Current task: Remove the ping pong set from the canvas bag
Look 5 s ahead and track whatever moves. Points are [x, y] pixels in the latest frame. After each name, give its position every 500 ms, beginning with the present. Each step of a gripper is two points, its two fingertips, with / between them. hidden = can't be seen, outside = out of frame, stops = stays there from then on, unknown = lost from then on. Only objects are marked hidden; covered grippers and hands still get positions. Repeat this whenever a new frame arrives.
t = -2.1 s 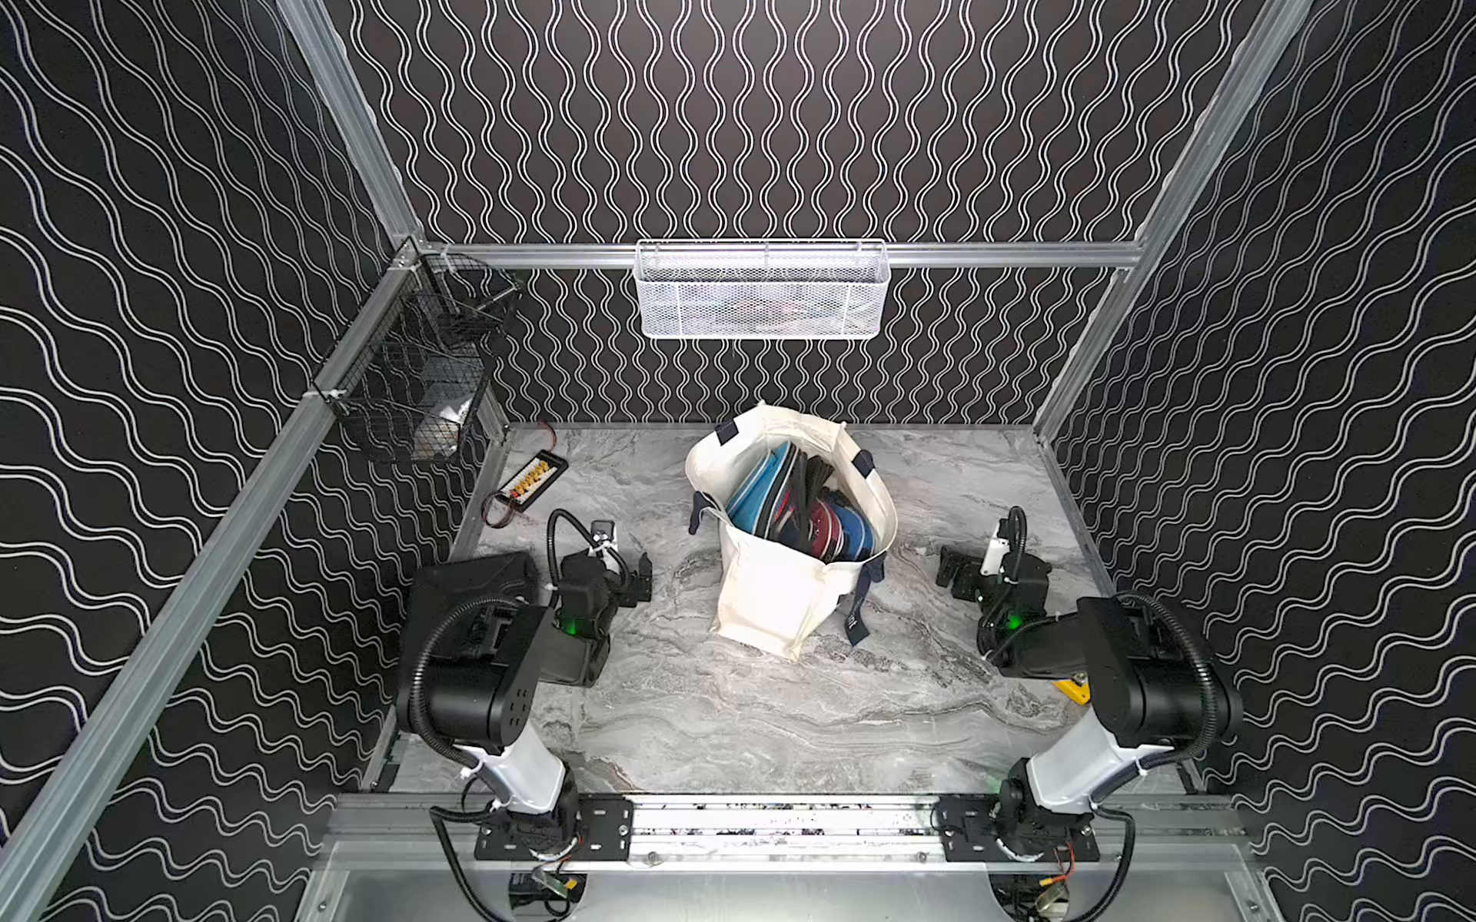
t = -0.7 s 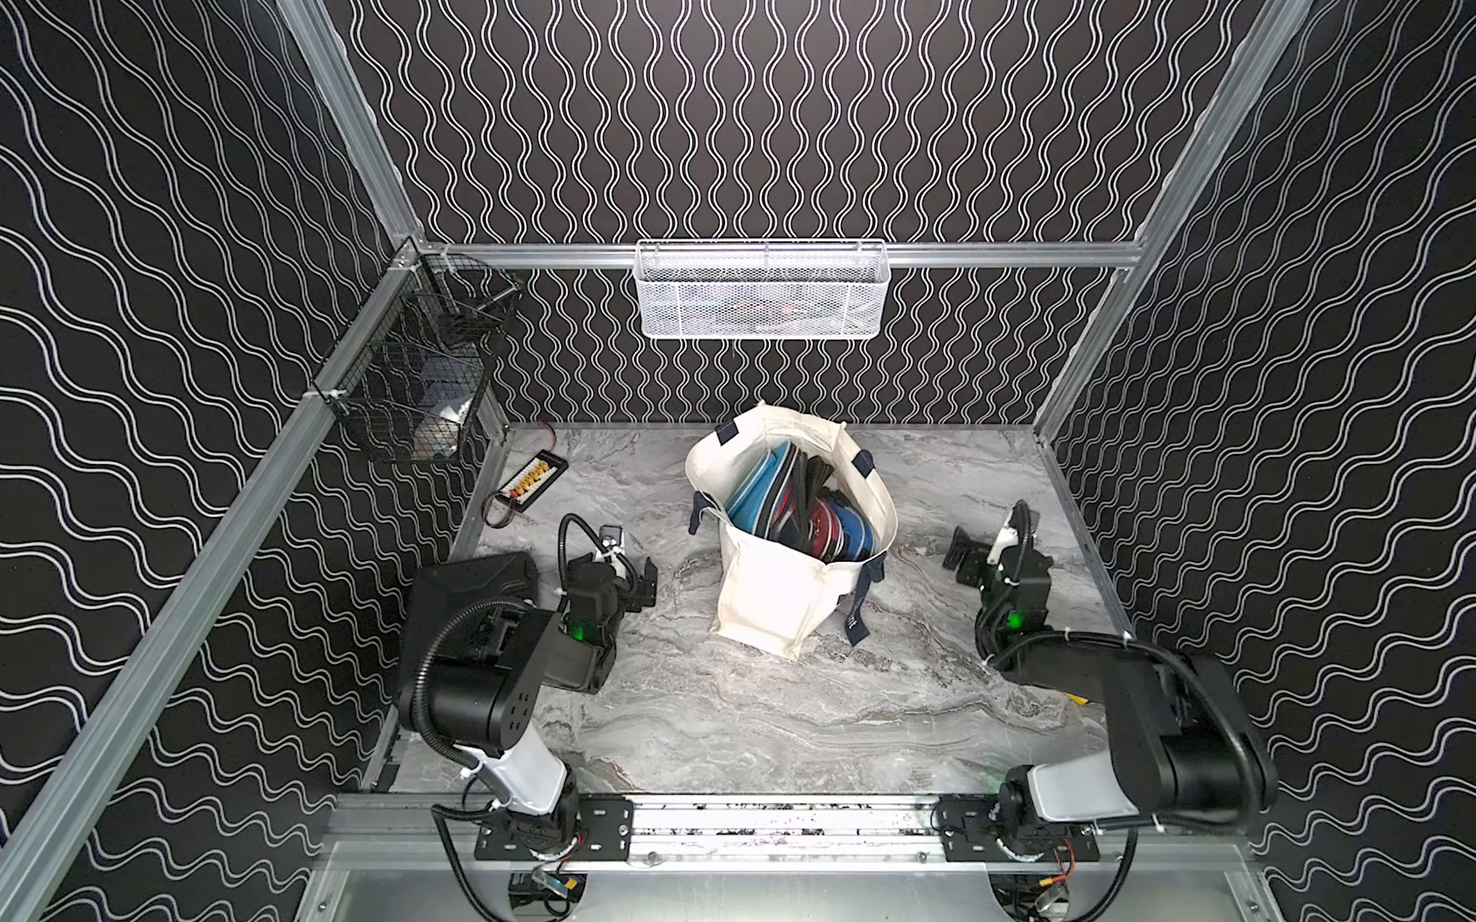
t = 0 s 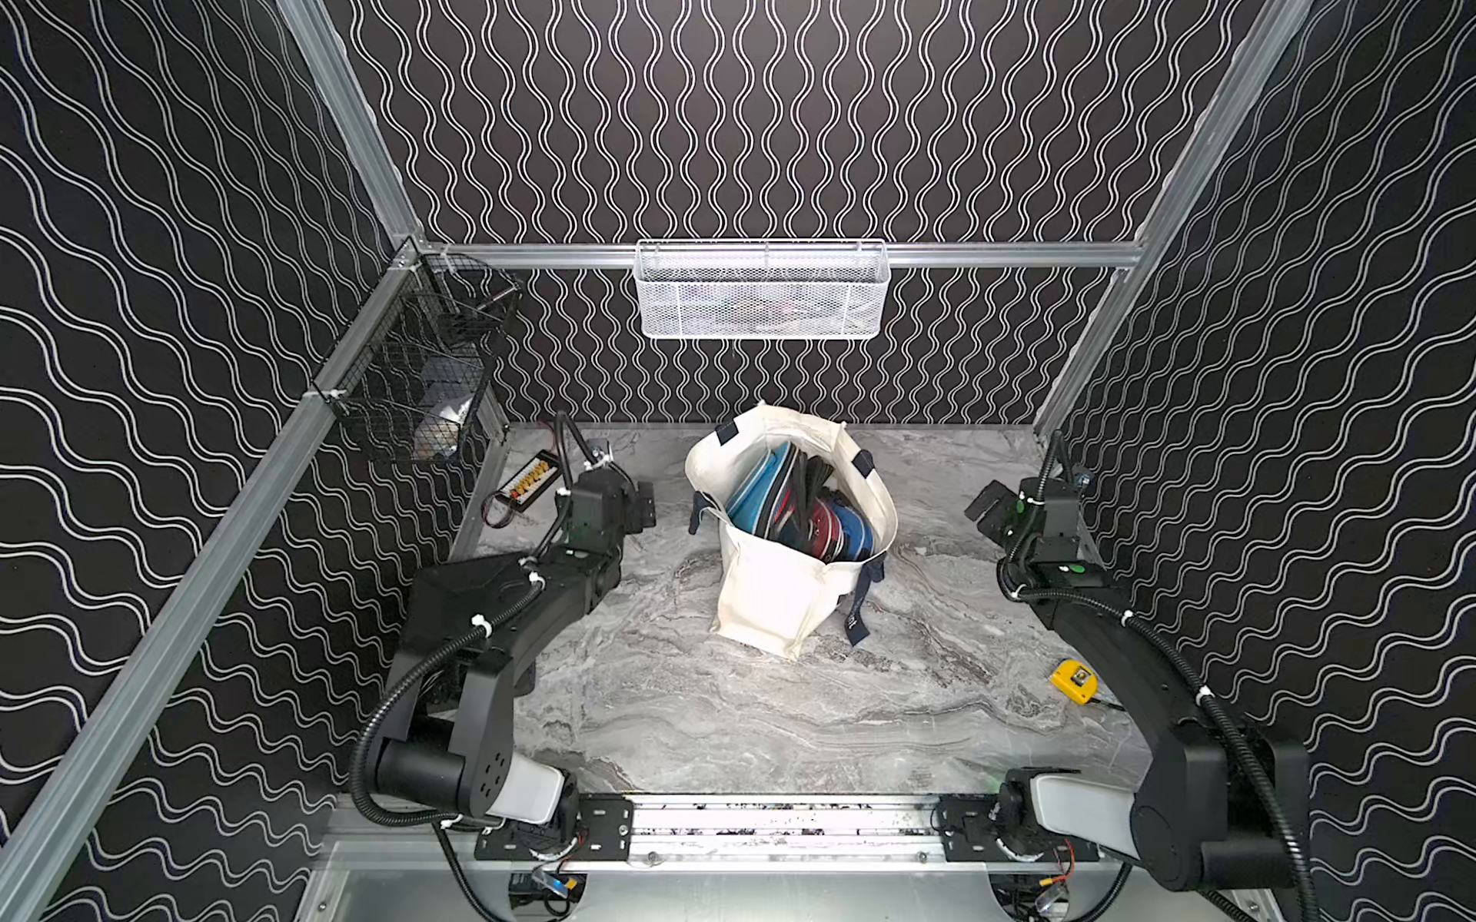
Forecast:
cream canvas tote bag: [789, 532] [789, 532] [789, 532] [790, 532] [793, 532] [766, 532] [736, 530] [759, 542] stops
teal paddle case: [763, 498] [763, 498] [763, 498] [764, 498] [766, 498] [736, 505] [703, 505] [719, 512] [731, 516] stops
red paddle set in clear and black pouch: [789, 502] [789, 502] [789, 502] [789, 502] [791, 502] [764, 512] [731, 512] [748, 517] [761, 524] stops
red paddle set in clear and black pouch: [807, 502] [807, 502] [807, 502] [808, 503] [809, 505] [780, 509] [747, 509] [764, 517] [775, 528] stops
maroon paddle case: [823, 530] [823, 530] [823, 530] [825, 531] [828, 532] [794, 540] [761, 542] [780, 547] [791, 554] stops
dark blue paddle case: [849, 535] [849, 535] [849, 535] [850, 535] [853, 537] [817, 546] [784, 546] [805, 552] [815, 561] stops
robot's left gripper: [580, 492]/[637, 487] [610, 439]/[659, 433] [660, 457]/[691, 454] [702, 474]/[702, 474] [704, 468]/[704, 468] [682, 464]/[683, 464] [656, 466]/[657, 466] [668, 478]/[669, 478] [682, 479]/[683, 479] stops
robot's right gripper: [986, 491]/[1037, 523] [953, 467]/[994, 494] [900, 474]/[933, 495] [866, 497]/[902, 513] [865, 516]/[882, 522] [844, 525]/[844, 525] [822, 518]/[822, 519] [854, 469]/[883, 476] [786, 493]/[816, 502] [752, 502]/[776, 511] [758, 496]/[759, 497]

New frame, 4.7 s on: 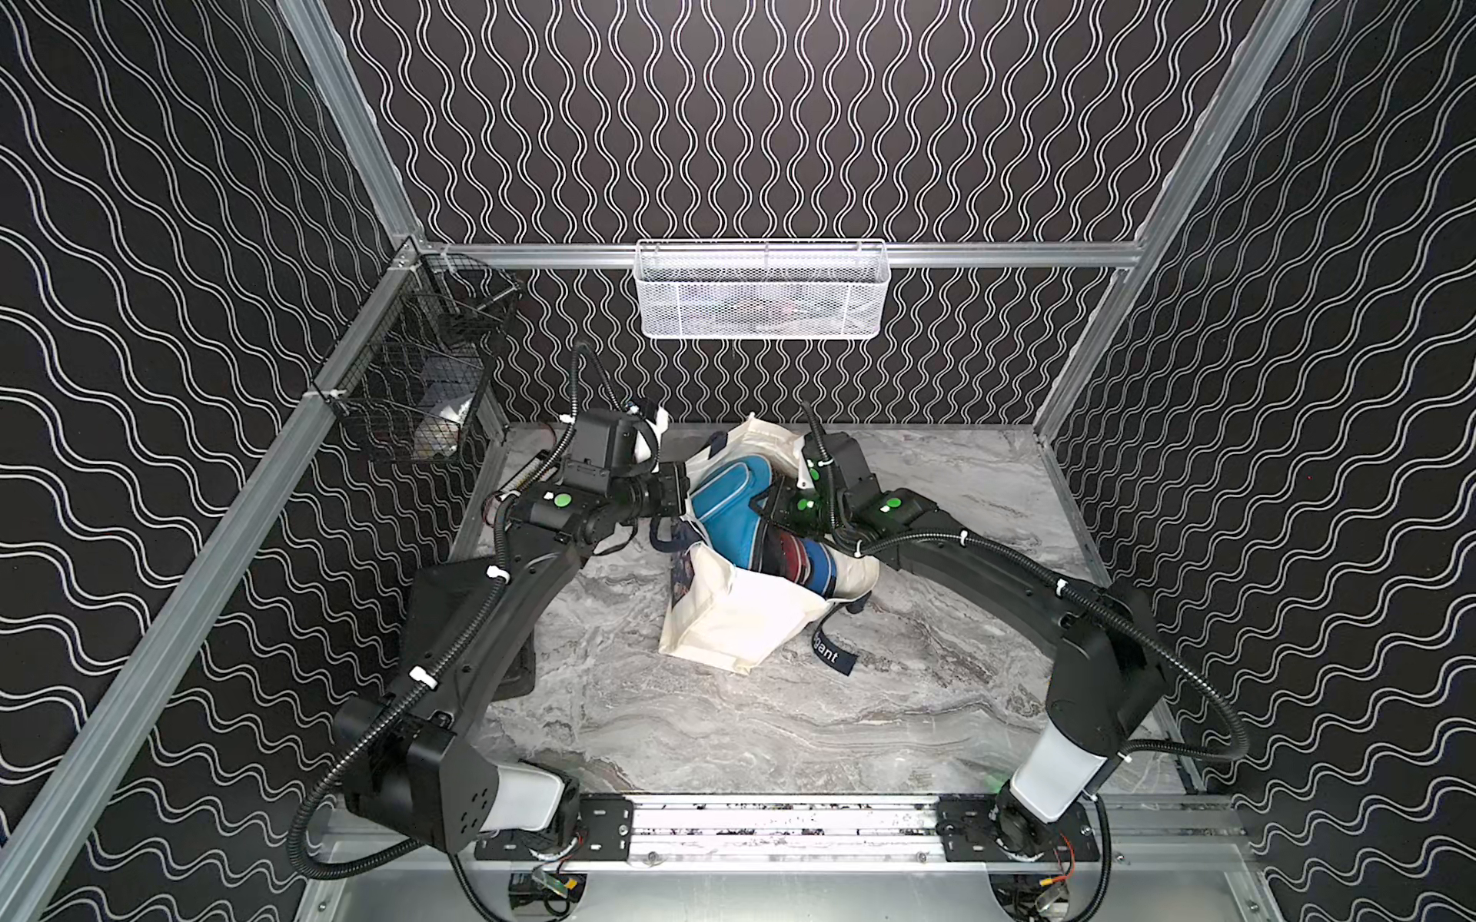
teal paddle case: [731, 519] [738, 505] [738, 505] [737, 507] [731, 516] [731, 516] [733, 514] [729, 510] [748, 482] [827, 433] [928, 423]
robot's right gripper: [754, 502]/[763, 505] [766, 483]/[768, 484] [793, 461]/[794, 461] [764, 489]/[766, 490] [764, 462]/[794, 469] [757, 504]/[783, 513] [737, 511]/[759, 521] [740, 507]/[744, 509] [768, 473]/[770, 474] [841, 422]/[843, 423] [946, 413]/[948, 415]

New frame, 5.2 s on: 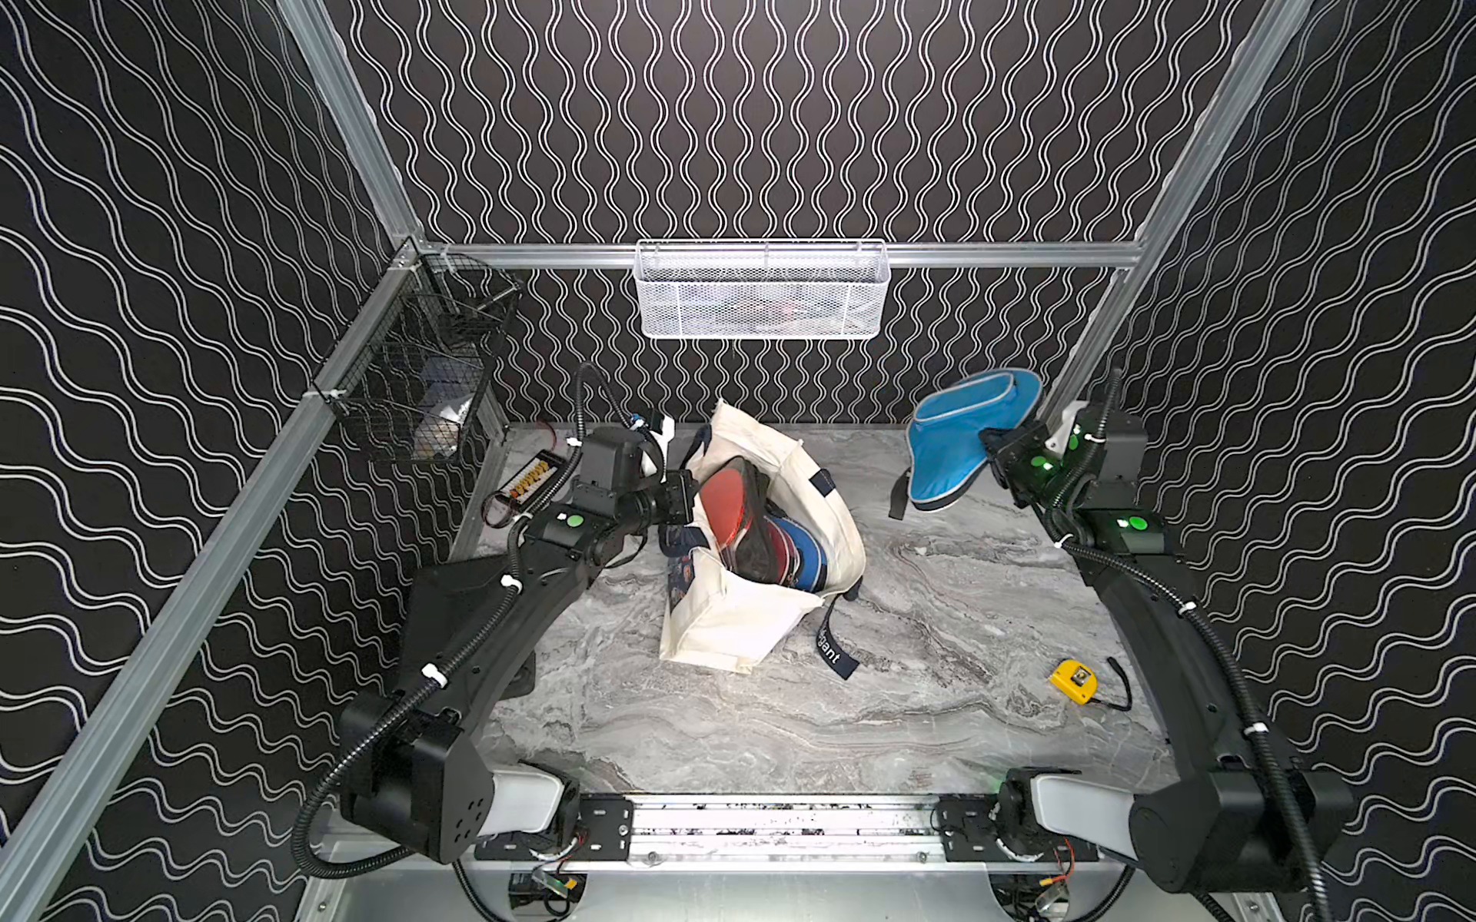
teal paddle case: [964, 433] [968, 470] [979, 466] [982, 469] stops
red paddle set in clear and black pouch: [740, 521] [740, 523] [742, 523] [745, 523] [745, 523] [747, 525] [747, 526] [747, 526] [747, 520] [753, 502] [794, 473]
robot's right gripper: [984, 433]/[985, 435] [989, 472]/[989, 474] [995, 468]/[995, 470] [1000, 474]/[1003, 484] [1009, 449]/[1027, 490] [895, 438]/[927, 461] [763, 486]/[792, 495] [728, 501]/[754, 505] [729, 506]/[732, 506] [750, 473]/[755, 474] [802, 437]/[808, 438]

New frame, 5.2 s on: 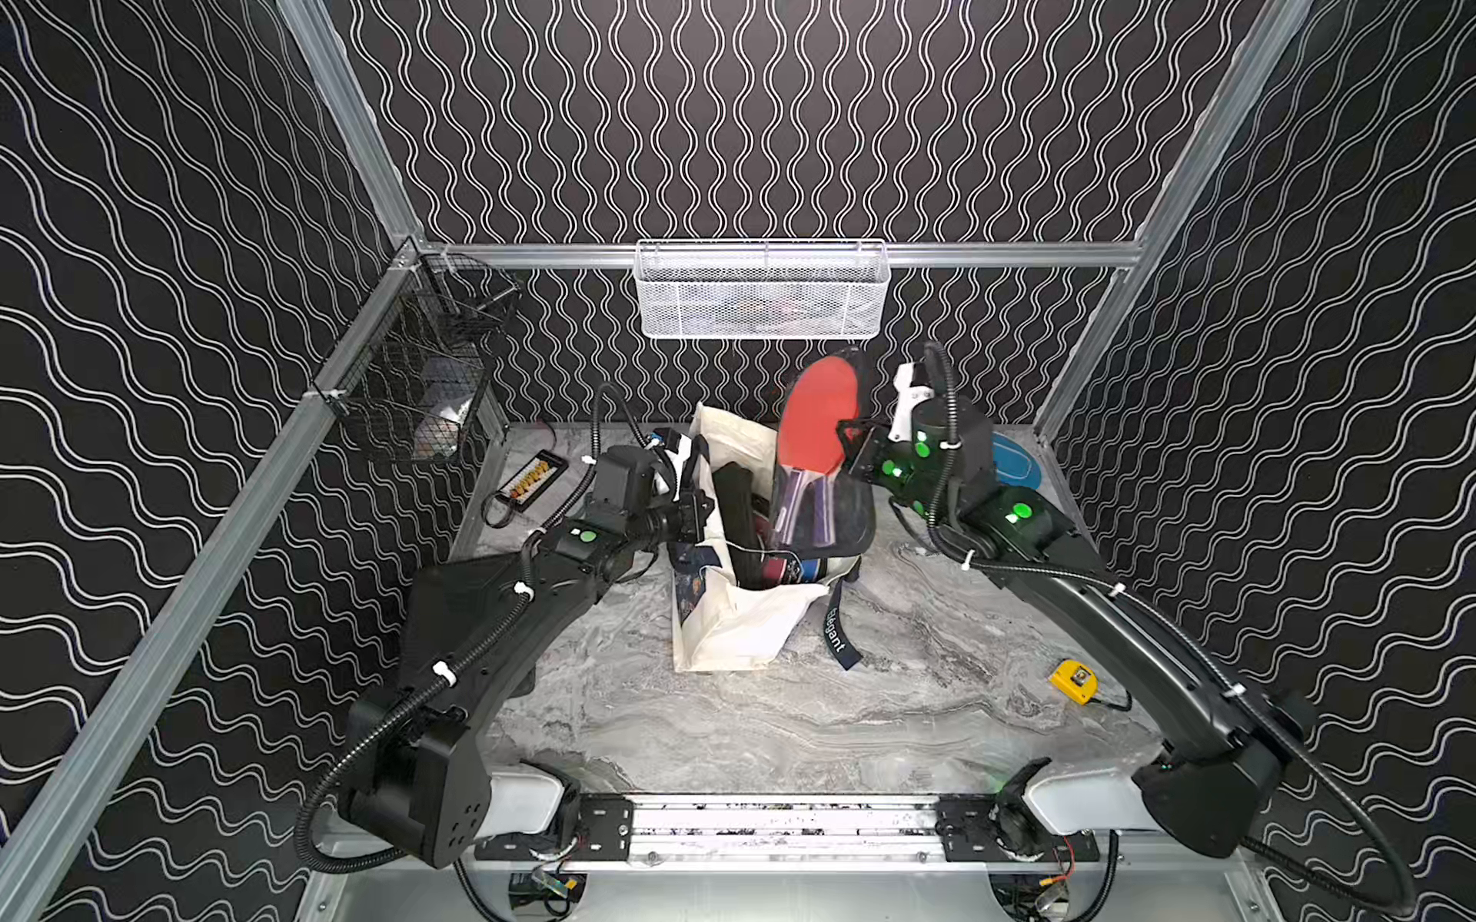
red paddle set in clear and black pouch: [823, 456] [927, 453] [947, 460] [925, 472] [902, 485] [888, 486] [883, 492] stops
robot's right gripper: [846, 424]/[852, 425] [970, 415]/[975, 418] [980, 441]/[984, 445] [939, 455]/[942, 458] [920, 463]/[923, 466] [908, 464]/[911, 467] [894, 463]/[908, 480] [912, 439]/[945, 467] [836, 463]/[868, 476] [782, 489]/[802, 489] [790, 486]/[794, 486]

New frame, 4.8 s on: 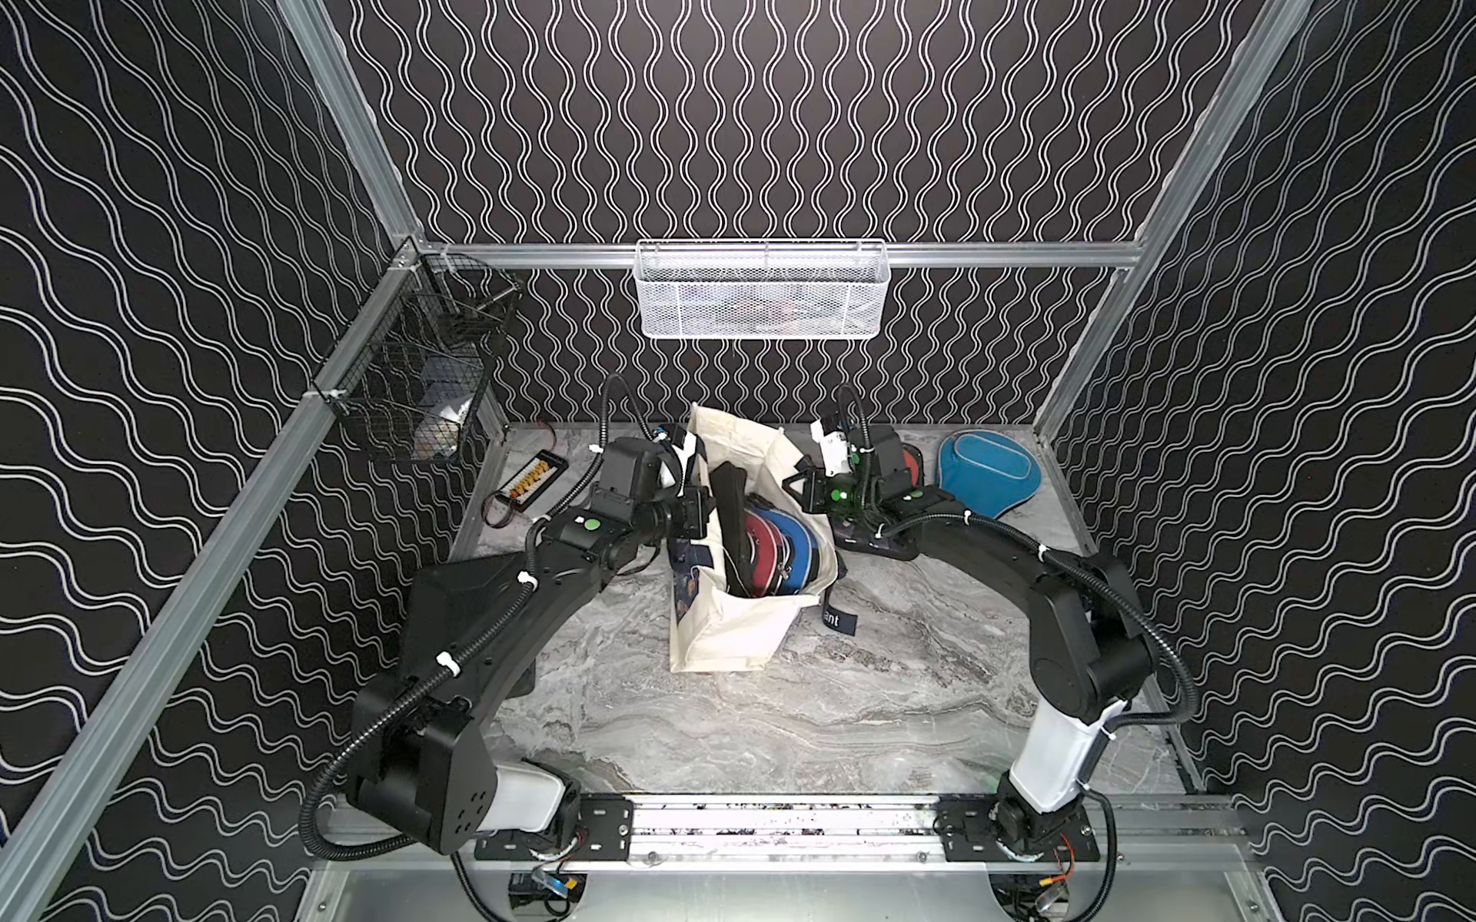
cream canvas tote bag: [747, 539] [741, 539] [697, 539] [709, 547] [720, 553] stops
red paddle set in clear and black pouch: [731, 526] [732, 525] [701, 521] [720, 527] [736, 533] stops
maroon paddle case: [761, 553] [757, 558] [713, 562] [725, 571] [736, 579] stops
dark blue paddle case: [789, 551] [783, 561] [736, 572] [746, 582] [754, 590] stops
robot's left gripper: [711, 504]/[711, 504] [705, 487]/[706, 487] [678, 480]/[679, 480] [702, 487]/[703, 487] [728, 506]/[729, 506] stops
robot's right gripper: [785, 484]/[790, 483] [790, 492]/[793, 492] [749, 505]/[752, 505] [772, 524]/[776, 525] [790, 513]/[815, 522] [825, 491]/[850, 506] [768, 534]/[789, 548] [750, 536]/[770, 552] [736, 512]/[754, 527] [728, 509]/[745, 523] [708, 509]/[723, 521]

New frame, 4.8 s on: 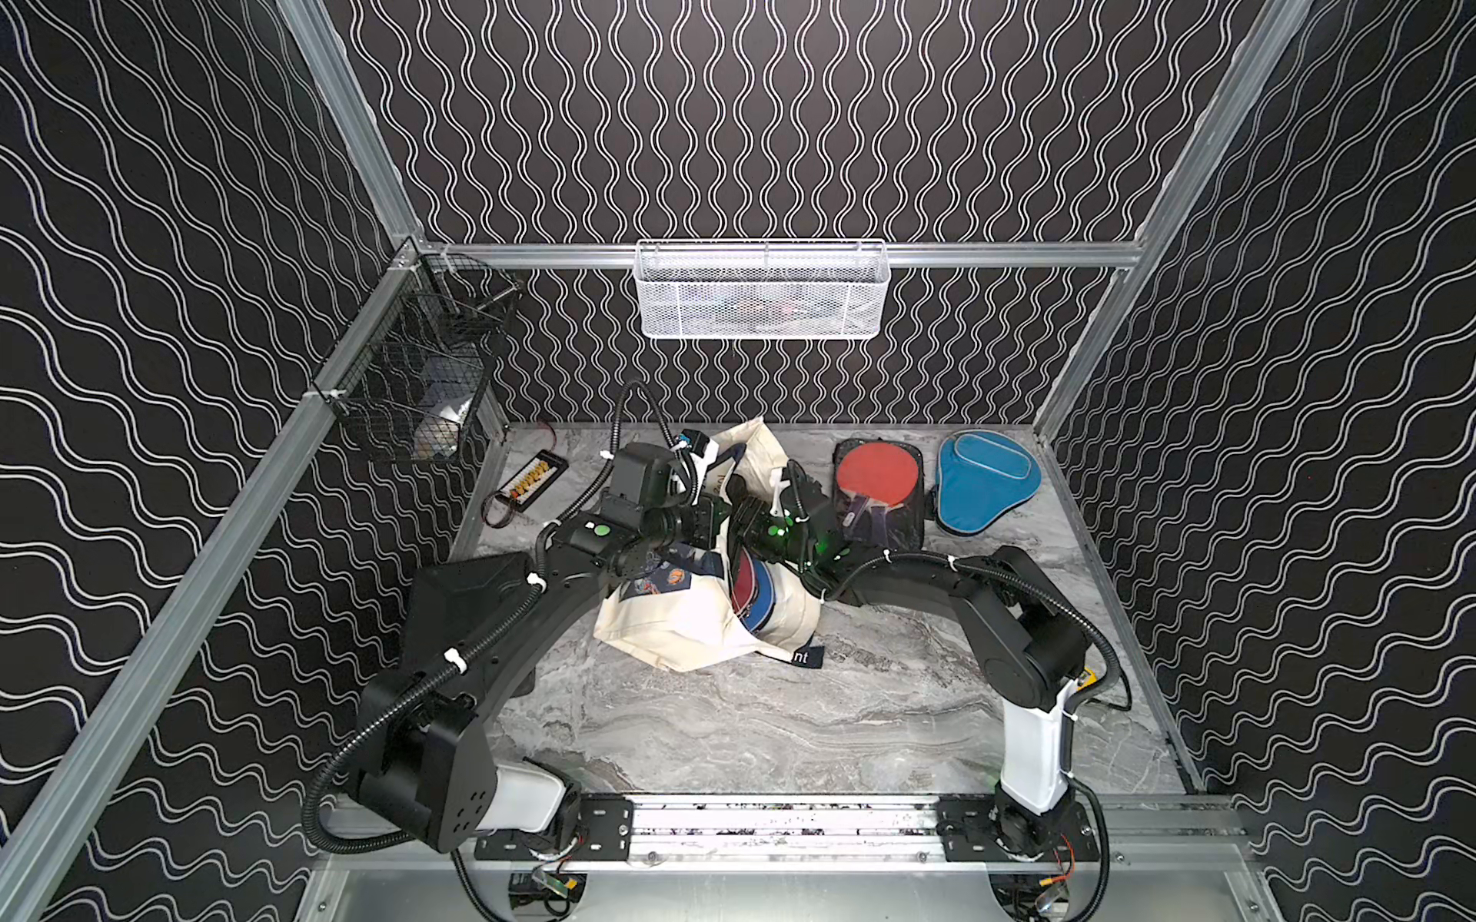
cream canvas tote bag: [715, 558] [713, 557] [707, 556] [696, 550] [692, 547] [684, 545] [673, 543] stops
red paddle set in clear and black pouch: [736, 530] [737, 528] [749, 528] [802, 506] [868, 511] [875, 545] [868, 584] [872, 606] stops
maroon paddle case: [743, 581] [740, 581] hidden [715, 553] [708, 546] [693, 541] [677, 536] stops
dark blue paddle case: [756, 592] [756, 592] hidden [740, 576] [735, 569] [726, 562] [716, 556] stops
robot's left gripper: [727, 511]/[727, 511] [725, 508]/[725, 508] [710, 500]/[711, 500] [688, 492]/[689, 492] [668, 487]/[668, 487] [659, 485]/[659, 485] [625, 477]/[625, 477] [595, 483]/[595, 483] stops
robot's right gripper: [714, 510]/[731, 523] [714, 507]/[717, 509] [754, 494]/[755, 495] [821, 471]/[822, 471] [897, 469]/[898, 469] [900, 504]/[901, 504] [846, 541]/[847, 541] [842, 581]/[843, 581] [834, 611]/[843, 602] [819, 631]/[857, 599] [827, 628]/[872, 595]

